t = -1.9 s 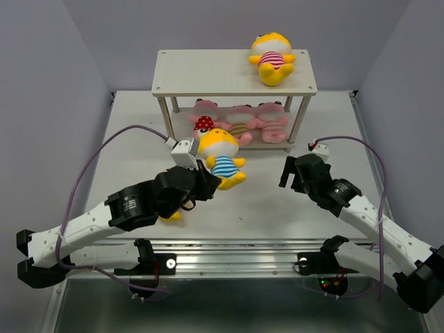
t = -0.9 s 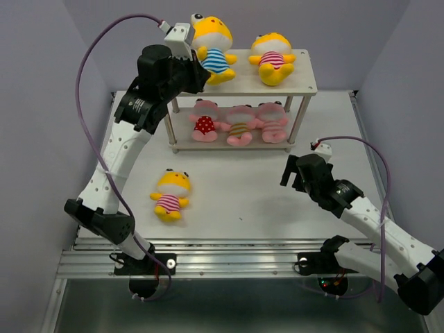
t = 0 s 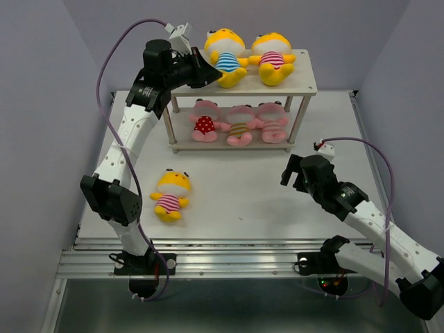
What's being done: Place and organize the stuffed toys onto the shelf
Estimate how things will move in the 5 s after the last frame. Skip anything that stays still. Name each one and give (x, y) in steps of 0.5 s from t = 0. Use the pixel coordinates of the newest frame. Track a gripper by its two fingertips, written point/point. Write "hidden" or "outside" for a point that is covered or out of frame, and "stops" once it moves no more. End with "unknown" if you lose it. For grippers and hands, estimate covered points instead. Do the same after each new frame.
robot's left gripper: (221, 73)/(221, 73) (226, 76)/(226, 76) (219, 74)/(229, 72) (217, 75)/(229, 74) (220, 76)/(233, 75) (222, 75)/(234, 75) (227, 75)/(227, 75) (226, 80)/(226, 80) (220, 80)/(220, 80) (216, 75)/(223, 80) (198, 64)/(219, 79)

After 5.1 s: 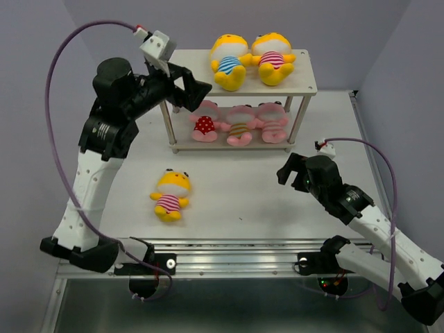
yellow plush with pink stripes: (171, 195) (171, 195) (172, 195) (176, 194) (172, 152) (166, 103) (175, 72) (181, 54) (187, 60) (190, 60) (192, 60)
robot's left gripper: (188, 70)/(211, 84) (147, 173)/(169, 161) (154, 212)/(175, 202) (166, 208)/(166, 208) (164, 170)/(164, 170) (157, 114)/(157, 114) (182, 68)/(182, 68) (176, 68)/(176, 68) (182, 73)/(182, 73) (187, 70)/(187, 70) (190, 70)/(190, 70)

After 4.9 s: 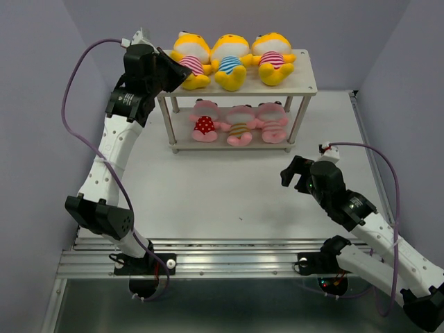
robot's left gripper: (190, 70)/(190, 70) (188, 71)/(192, 68) (181, 76)/(193, 66) (176, 78)/(193, 67) (173, 78)/(194, 67) (171, 68)/(189, 60) (181, 66)/(187, 64) (185, 66)/(188, 66) (186, 68)/(189, 69) (179, 67)/(195, 68) (165, 60)/(191, 61)

